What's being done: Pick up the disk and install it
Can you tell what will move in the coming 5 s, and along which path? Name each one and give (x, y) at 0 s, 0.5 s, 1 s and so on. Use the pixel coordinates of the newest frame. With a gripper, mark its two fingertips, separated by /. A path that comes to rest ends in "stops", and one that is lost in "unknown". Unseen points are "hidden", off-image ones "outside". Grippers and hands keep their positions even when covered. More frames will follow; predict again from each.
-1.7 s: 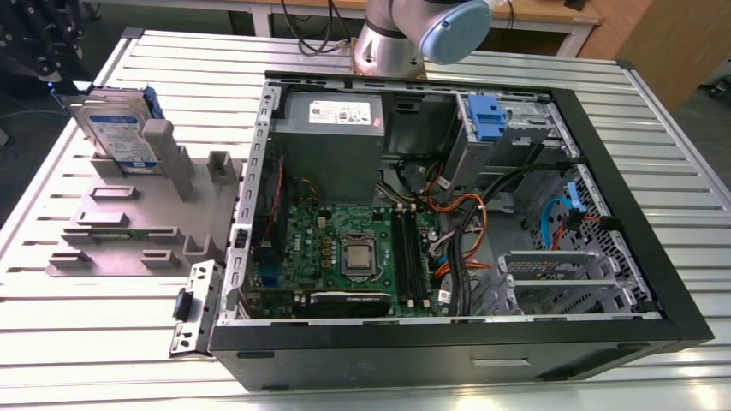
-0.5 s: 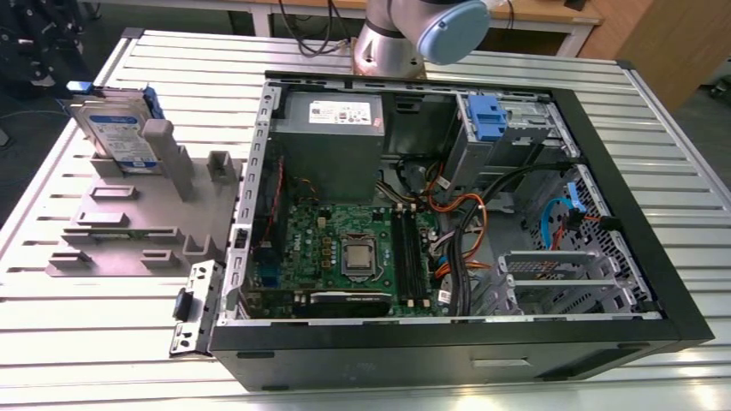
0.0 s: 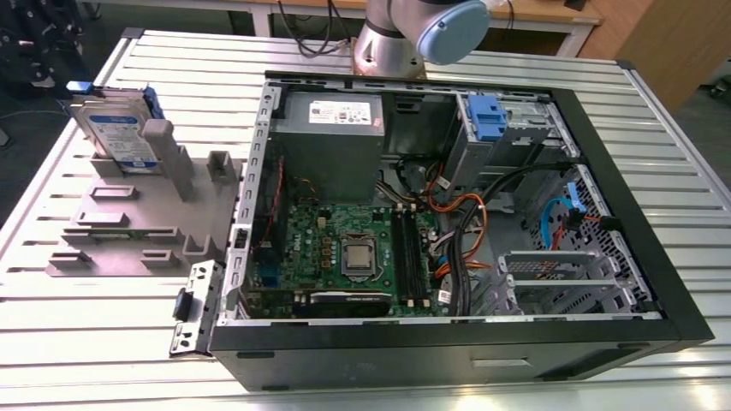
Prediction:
gripper: (83, 76)/(66, 97) (84, 77)/(67, 99) (86, 80)/(69, 102) (87, 82)/(71, 104) (87, 82)/(71, 104) (87, 83)/(71, 104) (90, 84)/(74, 106) (93, 89)/(79, 111) stops

